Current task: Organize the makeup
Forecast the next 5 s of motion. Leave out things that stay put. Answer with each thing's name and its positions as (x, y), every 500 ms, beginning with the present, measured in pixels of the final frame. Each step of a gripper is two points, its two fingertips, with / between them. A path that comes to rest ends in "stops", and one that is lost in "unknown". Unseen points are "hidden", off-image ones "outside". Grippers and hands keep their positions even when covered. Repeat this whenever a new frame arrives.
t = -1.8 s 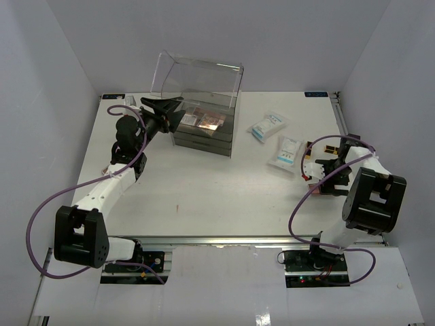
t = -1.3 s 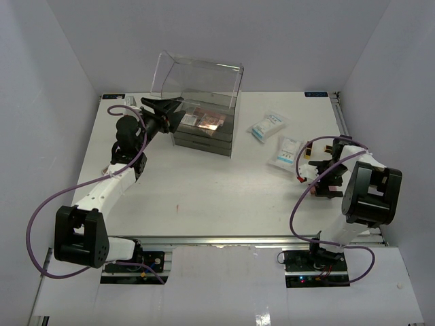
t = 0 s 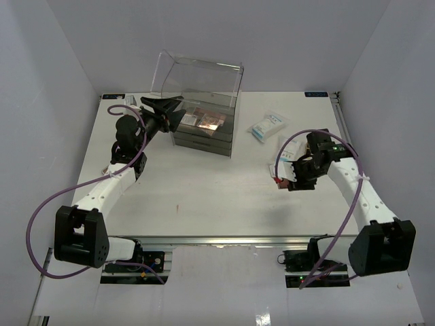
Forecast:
clear organizer lid: (197, 79) (197, 75) (197, 72) (197, 71) (196, 71) (196, 71) (196, 71) (197, 72) stops
pink blush palette: (288, 183) hidden hidden hidden (199, 116) (191, 117) (188, 111) stops
robot's left gripper: (184, 110)/(182, 97) (185, 104)/(182, 92) (186, 102)/(183, 89) (185, 99)/(183, 86) (185, 99)/(183, 86) (186, 99)/(183, 87) (186, 99)/(184, 87) (186, 100)/(184, 87) (186, 104)/(184, 92) (186, 124)/(185, 111) (148, 164)/(159, 146)
robot's right gripper: (295, 188)/(292, 175) (229, 168)/(226, 155) (214, 130)/(216, 118) (208, 125)/(210, 115) (206, 117)/(206, 108) (207, 113)/(205, 99) (211, 122)/(205, 106) (216, 138)/(212, 118) (219, 126)/(219, 104) (219, 119)/(220, 98) (220, 120)/(223, 98)

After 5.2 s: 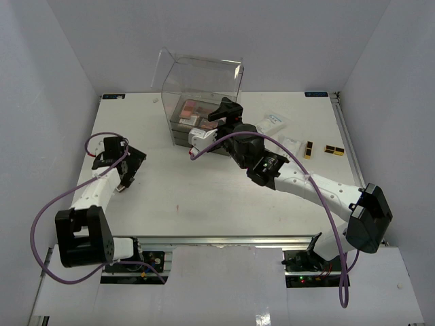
clear organizer lid: (197, 75) (197, 78) (197, 79) (197, 80) (197, 80) (197, 80) (197, 80) (197, 80) (197, 80) (197, 80) (199, 101)
brown eyeshadow palette: (115, 178) (115, 178) (115, 178) (126, 174) (171, 154) (190, 135) (196, 118) (200, 114) (210, 111) stops
robot's left gripper: (134, 178)/(145, 159) (112, 187)/(124, 170) (107, 188)/(121, 175) (125, 179)/(133, 170) (169, 161)/(173, 152) (195, 143)/(198, 133) (198, 122)/(200, 111) (199, 118)/(201, 107) (200, 118)/(204, 100) (200, 128)/(205, 110) (180, 169)/(188, 155)
robot's right gripper: (220, 120)/(223, 98) (220, 122)/(223, 101) (219, 123)/(223, 102) (220, 125)/(224, 103) (220, 125)/(225, 103) (220, 125)/(225, 104) (220, 125)/(225, 104) (221, 126)/(225, 105) (221, 126)/(225, 105) (221, 126)/(226, 105) (222, 140)/(225, 118)

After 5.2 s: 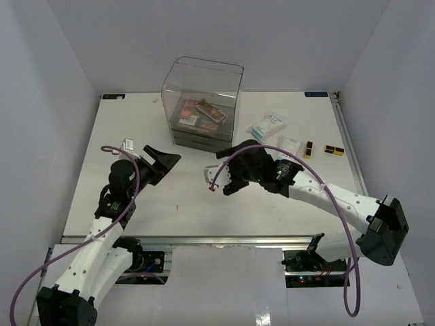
clear organizer drawer: (204, 132) (204, 132) (204, 132) (204, 132) (204, 132) (203, 135) (200, 143) stops
robot's left gripper: (169, 167)/(180, 156) (185, 172)/(191, 162) (198, 141)/(200, 135) (199, 138)/(200, 133) (200, 136)/(200, 133) (199, 140)/(199, 140) (192, 160)/(193, 155) (183, 161)/(187, 153) (160, 152)/(171, 146) (152, 156)/(169, 156) (150, 156)/(168, 157)
robot's right gripper: (229, 176)/(225, 153) (261, 175)/(267, 151) (272, 178)/(277, 163) (272, 175)/(278, 160) (273, 174)/(279, 159) (275, 174)/(281, 160) (279, 170)/(288, 158) (285, 164)/(301, 156) (292, 158)/(309, 154) (291, 154)/(307, 153) (289, 148)/(304, 149)

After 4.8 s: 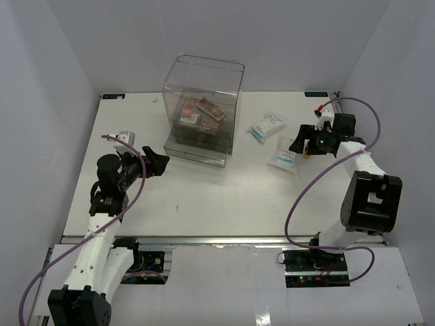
white and blue packet: (287, 153) (287, 153) (286, 151) (253, 137) (202, 138) (205, 136) (207, 145) stops
robot's right gripper: (290, 148)/(305, 149) (286, 152)/(299, 154) (290, 153)/(291, 153) (257, 145)/(257, 143) (216, 142)/(216, 140) (212, 137)/(212, 133) (211, 147)/(209, 142) (209, 145)/(207, 139) (209, 138)/(209, 135) (208, 141)/(208, 139) (210, 142)/(210, 140)

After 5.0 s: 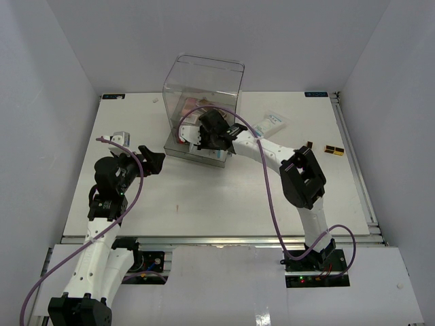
robot's right gripper: (210, 142)/(210, 140) (210, 146)/(210, 144) (207, 136)/(207, 133) (201, 146)/(202, 143) (202, 148)/(202, 145) (211, 141)/(211, 138) (221, 148)/(221, 145) (219, 139)/(219, 136) (269, 134)/(278, 124) (268, 126)/(280, 126) (264, 124)/(275, 127)

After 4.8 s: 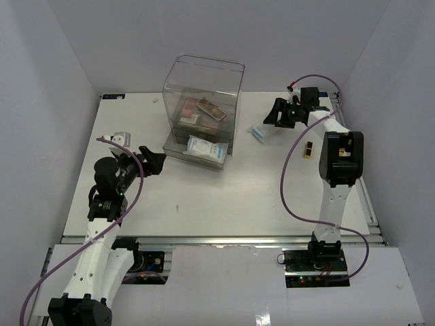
white and blue packet: (268, 126) (268, 126) (268, 126) (267, 125) (269, 131) (274, 132) (277, 173) (277, 188) (277, 188) (272, 184) (253, 170)
robot's right gripper: (264, 122)/(275, 125) (266, 131)/(276, 135) (266, 130)/(275, 135) (267, 128)/(270, 131) (272, 132)/(272, 132) (281, 132)/(281, 132) (277, 137)/(277, 137) (267, 172)/(277, 162) (274, 190)/(289, 179) (278, 188)/(280, 186) (244, 169)/(244, 166)

